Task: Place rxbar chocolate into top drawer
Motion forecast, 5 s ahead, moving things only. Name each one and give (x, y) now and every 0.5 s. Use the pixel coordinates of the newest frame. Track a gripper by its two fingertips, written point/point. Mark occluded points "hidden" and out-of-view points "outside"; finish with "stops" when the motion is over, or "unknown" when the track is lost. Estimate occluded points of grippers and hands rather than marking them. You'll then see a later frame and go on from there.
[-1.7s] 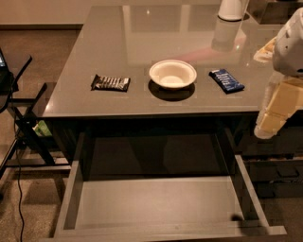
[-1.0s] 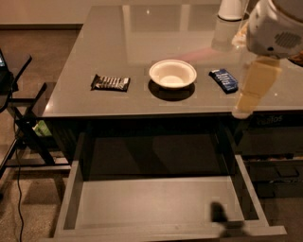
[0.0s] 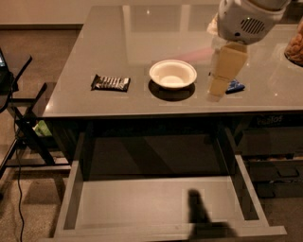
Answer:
robot gripper: (214, 98)/(210, 30) (180, 76)/(181, 19) (161, 69)/(164, 16) (147, 71)/(151, 18) (137, 76)/(141, 24) (131, 80)/(136, 29) (121, 85)/(127, 37) (112, 90)/(119, 45) (107, 95)/(114, 52) (109, 97)/(115, 55) (111, 98)/(117, 59)

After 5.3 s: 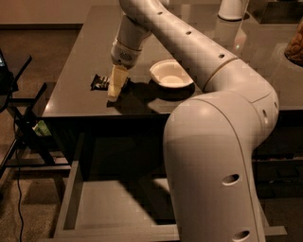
black chocolate rxbar: (110, 84) (110, 84) (110, 84) (110, 84) (110, 84) (110, 87) (109, 91) (109, 93) (108, 96) (109, 100) (114, 107)
robot gripper: (112, 99)/(118, 61) (111, 96)/(116, 66) (110, 94)/(115, 70) (110, 91)/(114, 74) (110, 88)/(113, 78) (110, 92)/(113, 82) (109, 96)/(112, 85) (109, 99)/(112, 88) (108, 102)/(111, 90) (109, 106)/(112, 95) (112, 114)/(116, 102)

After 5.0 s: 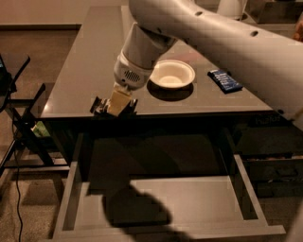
black chocolate rxbar: (114, 107) (119, 124) (124, 137) (128, 148) (133, 159) (134, 164) (135, 168) (137, 176) (139, 185) (139, 189) (140, 192)
robot gripper: (112, 114)/(116, 102) (118, 132)/(122, 119) (123, 146)/(127, 133) (127, 157)/(131, 144) (131, 169)/(135, 156) (132, 173)/(137, 160) (134, 178)/(138, 164) (135, 185)/(139, 172) (136, 194)/(141, 181) (137, 198)/(141, 185) (137, 201)/(142, 188)

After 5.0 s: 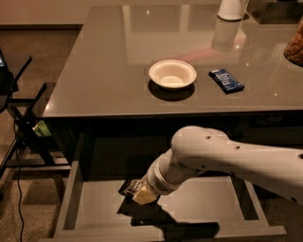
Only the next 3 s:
black chocolate rxbar: (140, 192) (140, 193) (139, 194) (138, 194) (138, 194) (137, 195) (136, 199)
robot gripper: (137, 201)/(142, 188) (137, 203)/(142, 190) (137, 204)/(142, 191) (136, 204)/(140, 191) (136, 204)/(140, 191) (135, 205)/(141, 190) (133, 209)/(143, 186)

